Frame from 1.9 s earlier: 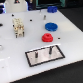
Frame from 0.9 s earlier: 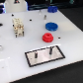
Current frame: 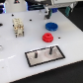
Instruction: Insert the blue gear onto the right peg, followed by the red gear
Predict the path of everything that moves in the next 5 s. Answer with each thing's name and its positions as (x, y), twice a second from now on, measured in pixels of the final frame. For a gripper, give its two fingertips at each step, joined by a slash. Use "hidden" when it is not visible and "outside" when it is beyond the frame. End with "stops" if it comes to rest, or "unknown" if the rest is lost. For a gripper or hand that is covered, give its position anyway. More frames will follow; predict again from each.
blue gear: (52, 27) (52, 27) (52, 27) (53, 26) (54, 26) (57, 24) (59, 23) (58, 28) (57, 36) (57, 46) (57, 48)
robot gripper: (48, 19)/(67, 16) (45, 26)/(64, 23) (45, 30)/(62, 27) (47, 30)/(60, 28) (48, 30)/(60, 27) (51, 27)/(65, 25) (52, 27)/(67, 25) (50, 32)/(67, 29) (48, 41)/(66, 38) (48, 51)/(66, 48) (48, 53)/(66, 49)

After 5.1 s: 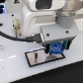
blue gear: (57, 47) (56, 43) (55, 44) (54, 46) (55, 44) (54, 46) (54, 45) (53, 45) (52, 47) (53, 47) (53, 48)
robot gripper: (48, 53)/(66, 49) (47, 48)/(66, 45) (46, 50)/(65, 46) (45, 51)/(64, 48) (46, 50)/(64, 46) (45, 51)/(64, 48) (45, 50)/(63, 47) (44, 50)/(63, 47) (43, 52)/(61, 48) (44, 52)/(62, 49) (44, 53)/(63, 50)

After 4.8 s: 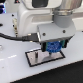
blue gear: (54, 46) (53, 50) (52, 53) (51, 53) stops
red gear: hidden hidden hidden (48, 38) (48, 38) (48, 38) (48, 38) (48, 38) (49, 38) (51, 37) (53, 30)
robot gripper: (45, 52)/(64, 48) (44, 56)/(63, 52) (43, 58)/(63, 54) (42, 53)/(66, 48) (41, 48)/(66, 44) (40, 44)/(64, 40) (40, 40)/(61, 36) (40, 40)/(59, 36) (42, 40)/(58, 38) (45, 40)/(56, 37) (46, 33)/(59, 31)

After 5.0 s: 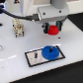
red gear: (53, 30) (54, 32) (56, 41) (55, 46) (54, 48) (55, 45) (54, 45) (53, 46) (53, 46) (54, 45) (52, 49)
robot gripper: (46, 33)/(59, 31) (47, 35)/(61, 33) (48, 44)/(62, 41) (47, 50)/(62, 47) (47, 51)/(61, 48) (47, 49)/(61, 46) (46, 49)/(61, 46) (46, 50)/(60, 47) (46, 49)/(60, 47) (46, 48)/(61, 46) (45, 52)/(59, 49)

